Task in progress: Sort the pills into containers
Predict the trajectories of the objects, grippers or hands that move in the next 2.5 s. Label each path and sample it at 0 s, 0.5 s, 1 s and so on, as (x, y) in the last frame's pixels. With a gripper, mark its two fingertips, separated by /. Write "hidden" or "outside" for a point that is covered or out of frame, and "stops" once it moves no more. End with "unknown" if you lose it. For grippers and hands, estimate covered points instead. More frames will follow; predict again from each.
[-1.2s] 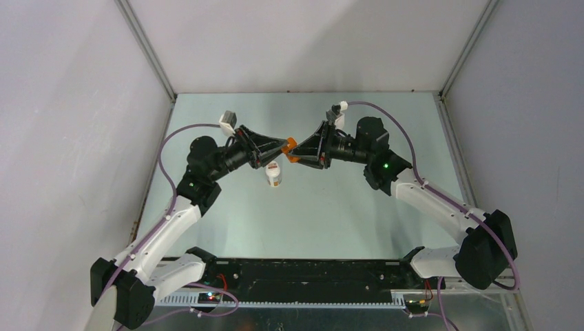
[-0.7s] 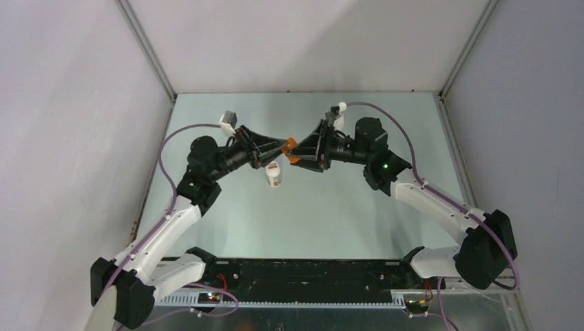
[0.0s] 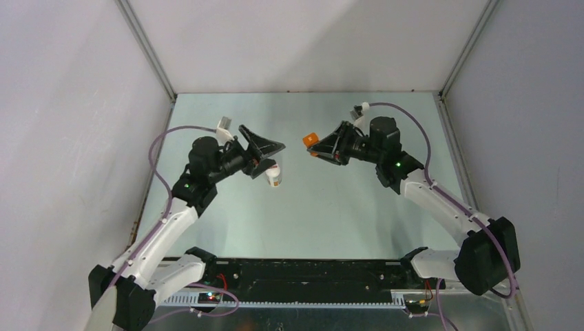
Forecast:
orange pill box: (312, 144) (321, 171) (327, 177) stops
robot's left gripper: (275, 160)/(283, 145) (242, 173)/(260, 162) (232, 179)/(253, 170) (211, 177)/(236, 169) (192, 178)/(220, 171) (190, 179)/(217, 171)
robot's right gripper: (309, 149)/(311, 152) (318, 172)/(322, 176) (318, 177)/(329, 185) (351, 167)/(367, 174) (423, 178)/(448, 196) (444, 185)/(467, 207)

